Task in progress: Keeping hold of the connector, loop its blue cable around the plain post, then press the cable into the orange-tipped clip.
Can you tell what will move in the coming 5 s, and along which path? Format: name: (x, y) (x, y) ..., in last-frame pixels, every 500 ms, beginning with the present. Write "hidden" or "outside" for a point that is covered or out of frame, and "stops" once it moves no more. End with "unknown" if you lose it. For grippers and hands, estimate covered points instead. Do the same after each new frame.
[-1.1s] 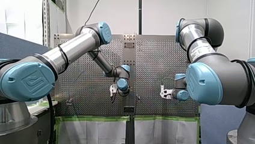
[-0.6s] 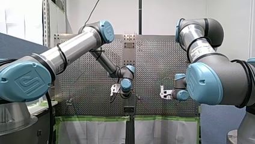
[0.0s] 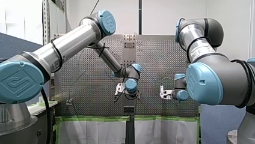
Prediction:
blue cable with connector: (96, 81) (96, 83) (97, 84) (98, 85) (99, 86) (99, 85) (100, 85) (101, 83) (103, 83) (104, 86) (106, 92)
robot's left gripper: (134, 94) (134, 100) (134, 99) (135, 101) (137, 100) (137, 100) (138, 97) (142, 90) (136, 81) (132, 74) (125, 71)

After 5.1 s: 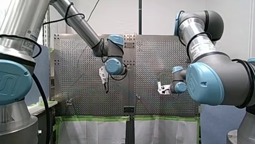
blue cable with connector: (107, 93) (109, 97) (108, 99) stops
robot's left gripper: (123, 70) (116, 68) (109, 70) (105, 76) stops
robot's right gripper: (165, 90) (165, 82) (166, 80) stops

